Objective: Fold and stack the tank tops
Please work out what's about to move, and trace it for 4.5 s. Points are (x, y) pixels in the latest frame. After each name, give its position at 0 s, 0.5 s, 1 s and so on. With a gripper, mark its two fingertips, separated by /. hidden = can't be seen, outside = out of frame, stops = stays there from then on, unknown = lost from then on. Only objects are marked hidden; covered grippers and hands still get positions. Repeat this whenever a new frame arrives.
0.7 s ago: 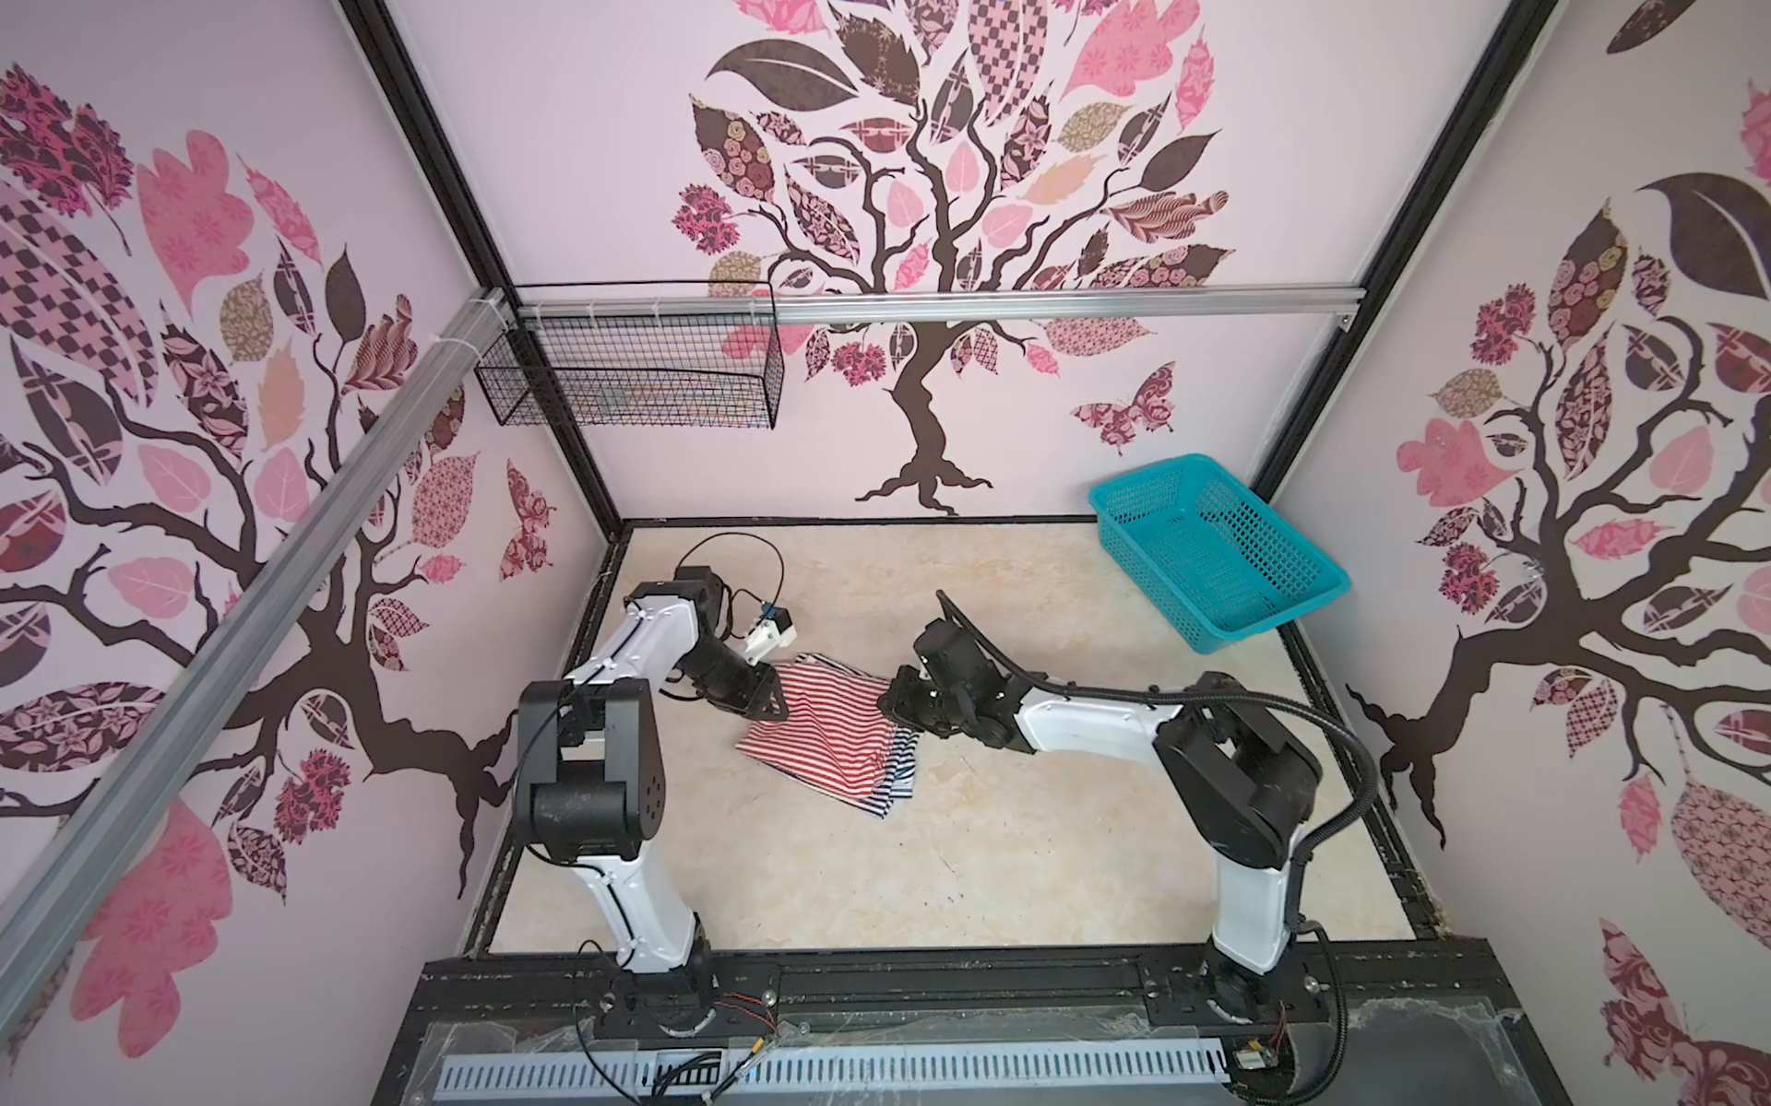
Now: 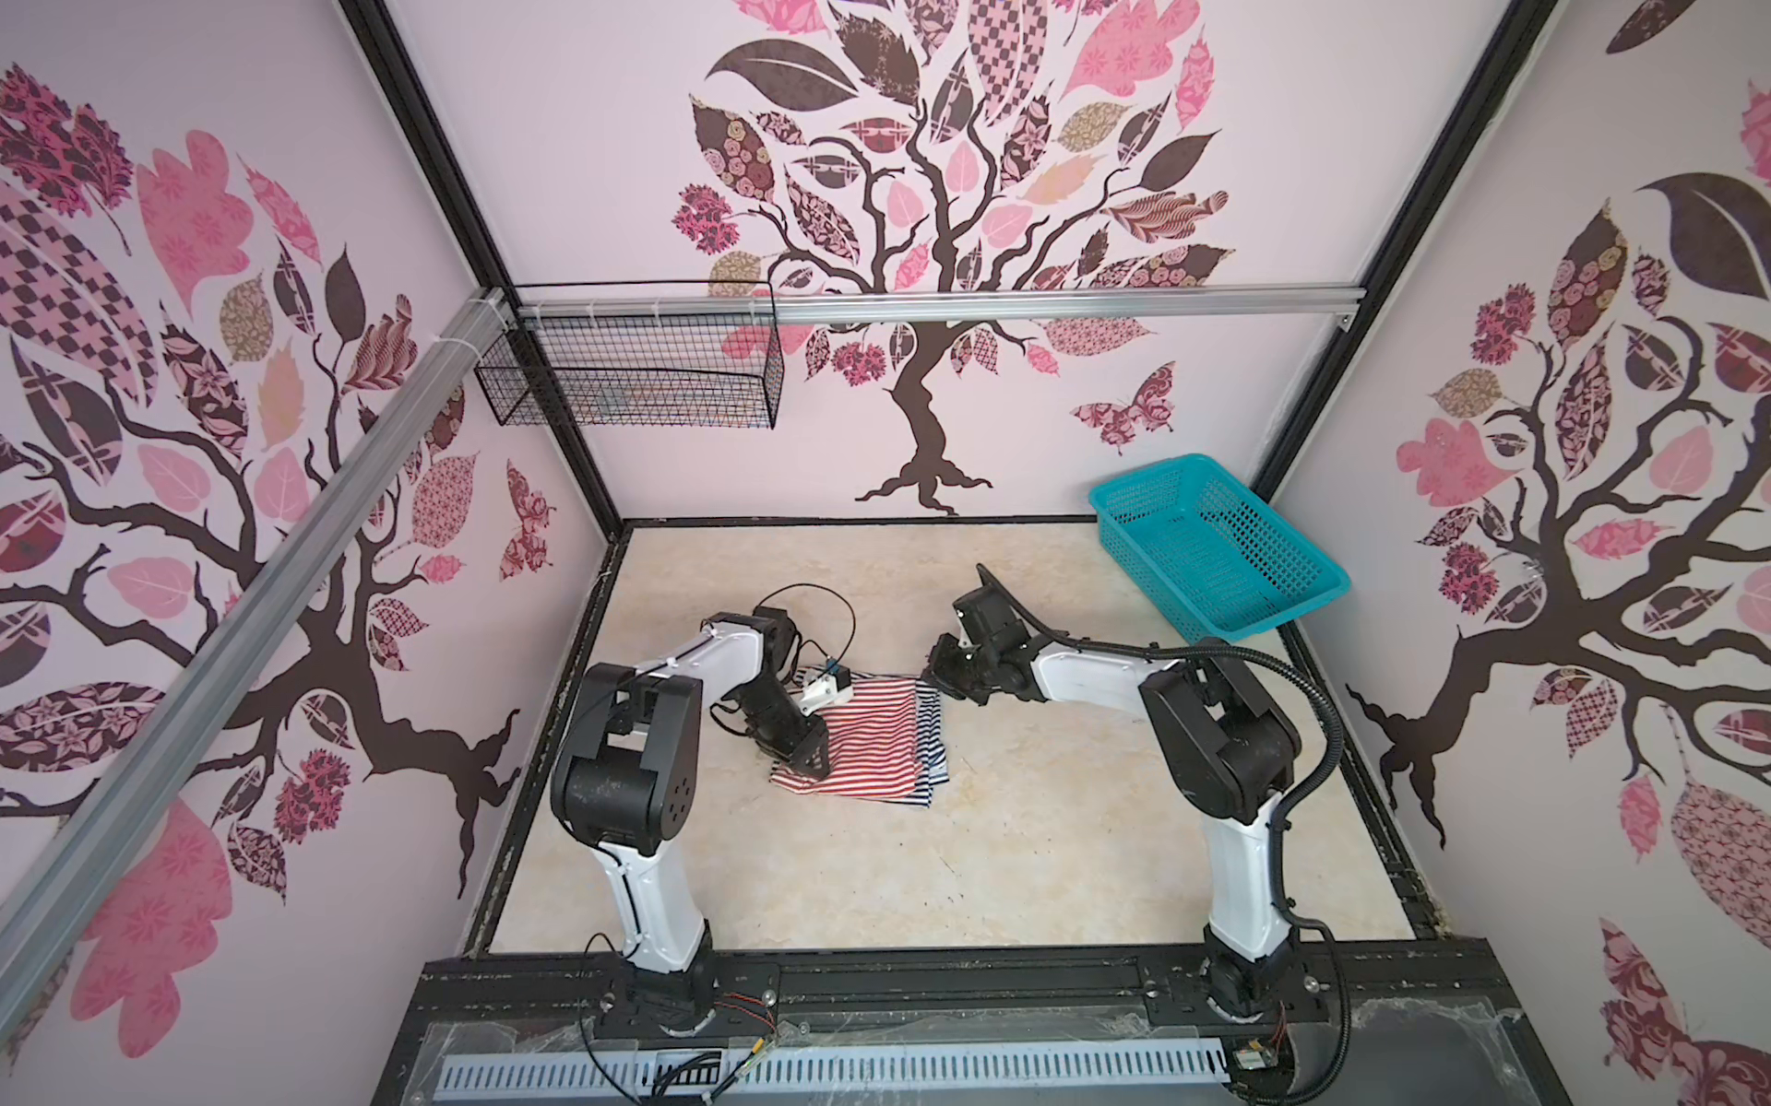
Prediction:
red-and-white striped tank top: (855, 738) (849, 738) (858, 723) (875, 697) stops
navy-and-white striped tank top: (875, 738) (867, 736) (875, 719) (891, 694) stops
left gripper: (816, 777)/(827, 769) (810, 716)/(819, 707) (815, 688)/(825, 680) (825, 669)/(833, 658) (758, 625)/(775, 592) (750, 730)/(758, 694) (760, 720)/(765, 675) stops
right gripper: (930, 683)/(924, 672) (906, 758)/(899, 747) (915, 770)/(908, 759) (921, 738)/(916, 727) (999, 694)/(980, 655) (1146, 713)/(1162, 672) (1139, 710)/(1154, 665) (1130, 706)/(1143, 659) stops

